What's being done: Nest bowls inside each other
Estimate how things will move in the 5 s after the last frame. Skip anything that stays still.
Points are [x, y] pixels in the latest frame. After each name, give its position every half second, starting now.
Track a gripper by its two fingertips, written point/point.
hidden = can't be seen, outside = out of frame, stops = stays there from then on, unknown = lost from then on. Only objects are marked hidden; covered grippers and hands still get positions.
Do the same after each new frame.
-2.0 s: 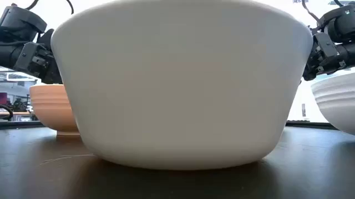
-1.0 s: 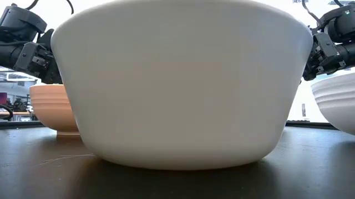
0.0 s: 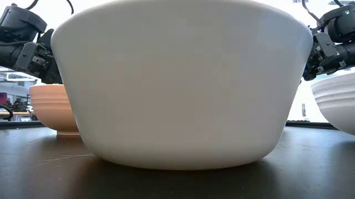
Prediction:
left gripper: [75, 88]/[89, 86] [75, 85]/[90, 82] [78, 67]/[95, 63] [78, 57]/[96, 53] [78, 48]/[97, 45] [78, 45]/[97, 42] [78, 50]/[97, 46] [78, 45]/[97, 42] stops
right gripper: [275, 83]/[293, 88] [274, 81]/[292, 86] [271, 69]/[287, 74] [265, 48]/[280, 54] [261, 32]/[275, 38] [265, 36]/[278, 42] [266, 54]/[280, 60] [272, 69]/[291, 77] [271, 74]/[291, 84] [269, 79]/[291, 90] [268, 80]/[290, 91]

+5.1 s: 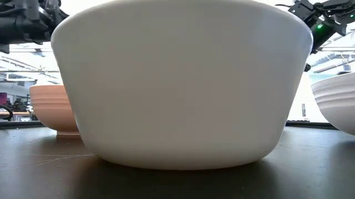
left gripper: [78, 43]/[97, 40] [77, 44]/[97, 41] [75, 47]/[96, 44] [73, 50]/[94, 47] stops
right gripper: [267, 80]/[290, 91] [269, 80]/[294, 91] [262, 80]/[288, 91] [258, 88]/[286, 97] [258, 96]/[285, 103] [261, 101]/[279, 107] [265, 104]/[272, 107] [266, 106]/[272, 108] [264, 109]/[270, 111] [261, 113]/[266, 115] [248, 98]/[253, 100]

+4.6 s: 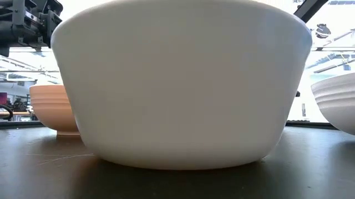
left gripper: [73, 49]/[94, 46] [73, 50]/[94, 47] [73, 52]/[94, 48] [73, 52]/[94, 48] [73, 51]/[94, 48] [73, 52]/[94, 49] [73, 53]/[94, 50] [73, 55]/[94, 52] stops
right gripper: [260, 113]/[265, 115] [245, 94]/[251, 96] [230, 76]/[236, 78] [210, 53]/[216, 55] [197, 48]/[202, 50] [191, 51]/[196, 53] [188, 59]/[194, 61] [187, 69]/[193, 72] [187, 71]/[193, 74] [187, 73]/[193, 75] [187, 75]/[193, 77]

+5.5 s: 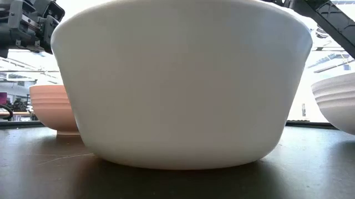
left gripper: [73, 56]/[94, 53] [73, 53]/[94, 49] [73, 49]/[94, 46] [73, 48]/[94, 44] [73, 49]/[94, 46] [73, 52]/[94, 49] [72, 56]/[93, 53] [72, 55]/[93, 52] [76, 44]/[97, 40] [76, 49]/[97, 46] [80, 45]/[101, 38]
right gripper: [187, 75]/[193, 77] [187, 75]/[194, 77] [186, 75]/[195, 77] [181, 73]/[199, 77] [179, 71]/[202, 76] [182, 57]/[204, 61] [198, 37]/[222, 42] [220, 29]/[244, 35] [252, 45]/[274, 54] [273, 64]/[294, 72] [276, 73]/[297, 81]

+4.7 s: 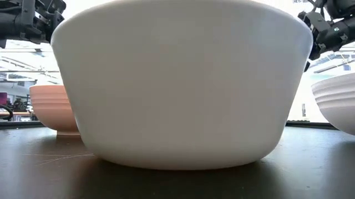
orange ribbed bowl: [74, 109] [74, 109] [74, 109] [74, 109] [74, 109] [76, 108] [85, 105] [94, 102] hidden hidden hidden
left gripper: [77, 50]/[98, 46] [82, 41]/[103, 33] [72, 64]/[97, 55] [68, 88]/[93, 82] [72, 97]/[94, 92] [80, 98]/[94, 96] [89, 93]/[100, 91] [99, 88]/[106, 86] [121, 73]/[127, 71] [150, 50]/[155, 49] [168, 45]/[173, 44]

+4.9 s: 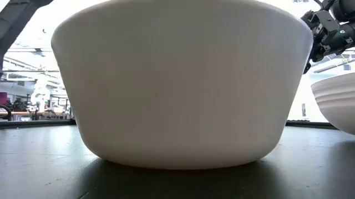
left gripper: [166, 41]/[172, 40] [172, 61]/[177, 59] [172, 69]/[177, 67] [168, 75]/[182, 72] [164, 75]/[185, 71] [156, 50]/[179, 46] [131, 33]/[156, 29] [107, 44]/[130, 40] [83, 56]/[104, 52] [74, 70]/[94, 66] [71, 72]/[91, 68]
right gripper: [276, 73]/[297, 81] [276, 73]/[297, 81] [276, 73]/[297, 81] [276, 73]/[297, 81] [276, 73]/[297, 81] [276, 74]/[297, 81] [276, 73]/[297, 80] [275, 66]/[295, 74] [275, 59]/[294, 67] [275, 54]/[296, 62] [278, 39]/[300, 48]

